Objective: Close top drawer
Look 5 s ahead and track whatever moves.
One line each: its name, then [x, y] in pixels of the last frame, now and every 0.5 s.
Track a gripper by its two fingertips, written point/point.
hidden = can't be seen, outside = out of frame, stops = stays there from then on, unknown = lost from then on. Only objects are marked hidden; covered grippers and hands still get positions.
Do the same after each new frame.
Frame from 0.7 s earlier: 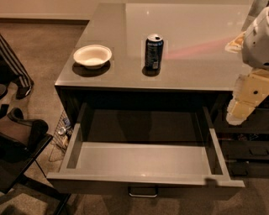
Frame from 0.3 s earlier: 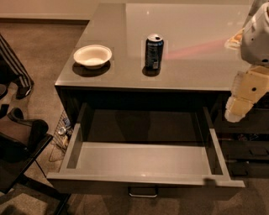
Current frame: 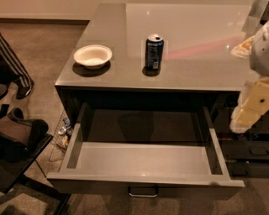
gray top drawer with metal handle: [145, 150] [145, 150] [145, 150] [145, 150] [145, 150] [145, 150] [145, 150] [145, 150] [145, 143] [145, 134] [145, 127]
robot gripper with yellow fingers: [232, 52]/[237, 130] [244, 110]/[243, 157] outside outside outside outside outside [180, 213]/[182, 213] [176, 201]/[177, 203] [174, 181]/[173, 184] [173, 165]/[173, 169]

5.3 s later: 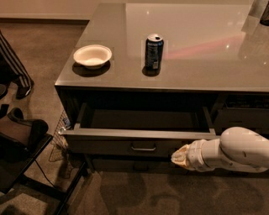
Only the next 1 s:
robot gripper with yellow fingers: [172, 157]/[172, 160] [168, 155]/[168, 159] [163, 148]/[162, 152]

